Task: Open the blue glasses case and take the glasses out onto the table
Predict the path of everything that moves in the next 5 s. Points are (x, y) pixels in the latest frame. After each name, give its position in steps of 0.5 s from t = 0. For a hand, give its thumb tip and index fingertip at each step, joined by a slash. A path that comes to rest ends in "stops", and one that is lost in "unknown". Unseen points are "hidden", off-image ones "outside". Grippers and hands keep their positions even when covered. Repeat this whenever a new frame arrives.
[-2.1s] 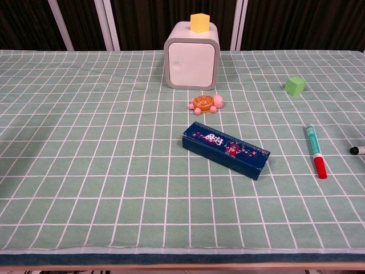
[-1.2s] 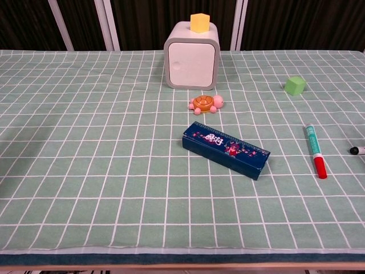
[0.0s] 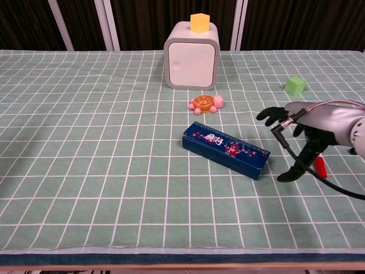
five-fingered robot hand: (279, 179)/(258, 118) (249, 176)/(238, 116) (246, 171)/(239, 112) (253, 169)/(248, 111) (262, 162)/(257, 106) (262, 161)/(257, 106) (259, 156)/(254, 103) (255, 157)/(241, 103) (235, 162)/(215, 115) (213, 161)/(195, 124) (201, 157)/(187, 129)

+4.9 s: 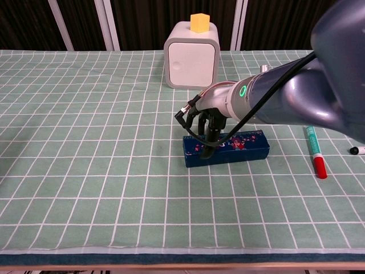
five-fingered robot hand: (202, 157)/(188, 128) (195, 158)/(182, 131) (189, 158)/(177, 133) (190, 159)/(178, 133) (189, 159)/(177, 135) (188, 156)/(177, 135) (188, 152)/(176, 135) (191, 152)/(178, 138) (191, 147)/(181, 133) (195, 137)/(186, 121) (207, 124)/(192, 83)

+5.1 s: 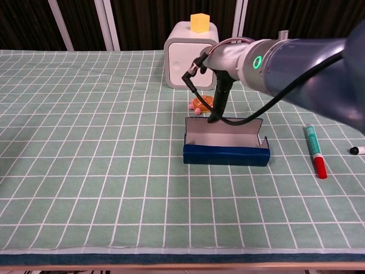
blue glasses case: (226, 142) (225, 140) (225, 141) (225, 142) (225, 140) (223, 138) (220, 137) (216, 135) (210, 134) (203, 133) (195, 132)
thin-framed glasses: hidden hidden hidden hidden hidden hidden hidden hidden (220, 139) (217, 135) (214, 131)
pink and orange toy turtle: (206, 104) (206, 104) (206, 104) (206, 104) (206, 104) (206, 104) (205, 104) (199, 101) (191, 100) (177, 99) (164, 99)
five-fingered robot hand: (209, 121)/(193, 74) (252, 143)/(232, 86) (252, 155)/(234, 98) (255, 163)/(240, 106) (262, 157)/(250, 103) (262, 148)/(253, 95) (259, 141)/(256, 90) (256, 134)/(256, 85) (250, 128)/(252, 84) (242, 122)/(245, 79) (235, 117)/(239, 76)

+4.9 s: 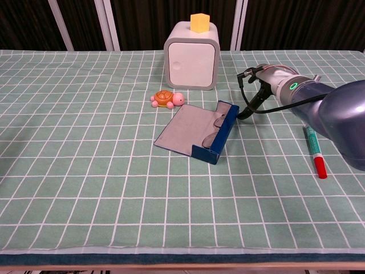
blue glasses case: (197, 132) (189, 133) (185, 135) (184, 136) (184, 136) (184, 136) (184, 136) (184, 136) (184, 136) (185, 136) (187, 138)
thin-framed glasses: (215, 131) (208, 131) (201, 129) stops
pink and orange toy turtle: (167, 99) (154, 100) stops
five-fingered robot hand: (238, 117)/(242, 76) (224, 115)/(229, 77) (211, 111)/(218, 73) (219, 97)/(224, 57) (239, 95)/(232, 56) (259, 117)/(237, 85) (242, 141)/(221, 117) (224, 159)/(203, 136) (223, 167)/(203, 144) (229, 169)/(211, 147) (238, 167)/(220, 146)

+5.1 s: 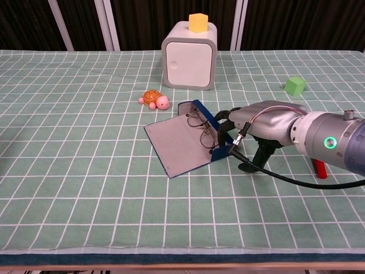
blue glasses case: (188, 139) (193, 141) (198, 141) (203, 141) (209, 139) (215, 137) stops
thin-framed glasses: (203, 130) (205, 130) (207, 128) (209, 126) (211, 124) (212, 122) stops
five-fingered robot hand: (240, 167)/(222, 146) (246, 163)/(229, 144) (247, 156)/(232, 139) (249, 149)/(235, 133) (253, 143)/(240, 129) (257, 138)/(244, 123) (255, 135)/(242, 121) (254, 132)/(239, 114) (257, 114)/(241, 96) (244, 101)/(233, 89) (226, 107)/(218, 97)

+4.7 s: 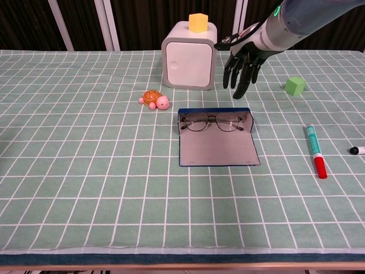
thin-framed glasses: (212, 122) (212, 122) (212, 122) (212, 121) (211, 121) (211, 121) (211, 121) (211, 121) (210, 120) (209, 117) (209, 112)
five-fingered robot hand: (235, 98)/(225, 87) (221, 112)/(213, 104) (214, 115)/(208, 107) (213, 114)/(208, 107) (213, 113)/(209, 108) (215, 115)/(211, 108) (215, 115)/(211, 108) (213, 114)/(209, 108) (212, 113)/(208, 107) (211, 110)/(208, 105) (210, 106)/(207, 100)

